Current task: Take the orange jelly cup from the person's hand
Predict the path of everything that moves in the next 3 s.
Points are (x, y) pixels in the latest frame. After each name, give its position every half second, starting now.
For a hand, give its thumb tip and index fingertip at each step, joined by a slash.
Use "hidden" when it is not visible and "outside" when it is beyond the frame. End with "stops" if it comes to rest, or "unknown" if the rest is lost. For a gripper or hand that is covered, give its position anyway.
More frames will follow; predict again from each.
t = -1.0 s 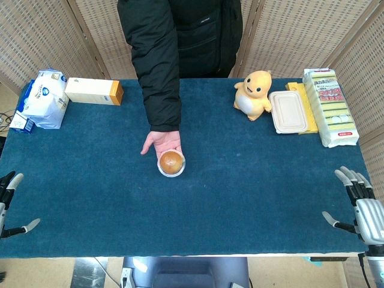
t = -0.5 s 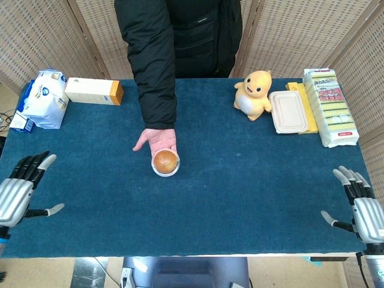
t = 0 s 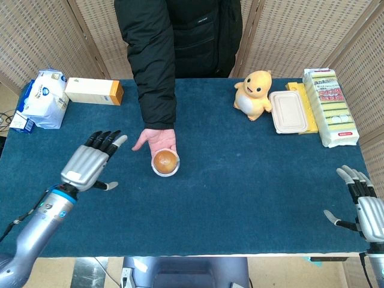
orange jelly cup: (166, 163) (167, 163) (166, 163) (166, 162) (155, 163) (129, 166) (116, 167)
left robot hand: (118, 183)/(127, 136) (162, 187)/(174, 143) (165, 178)/(176, 140) (167, 173)/(174, 145) (156, 175)/(161, 150) (130, 178)/(133, 152) (119, 177)/(119, 154)
person's hand: (132, 149)/(156, 170) (133, 149)/(157, 170) (132, 149)/(156, 170) (131, 150)/(156, 170) (135, 151)/(160, 171) (138, 151)/(164, 171) (136, 151)/(164, 169)

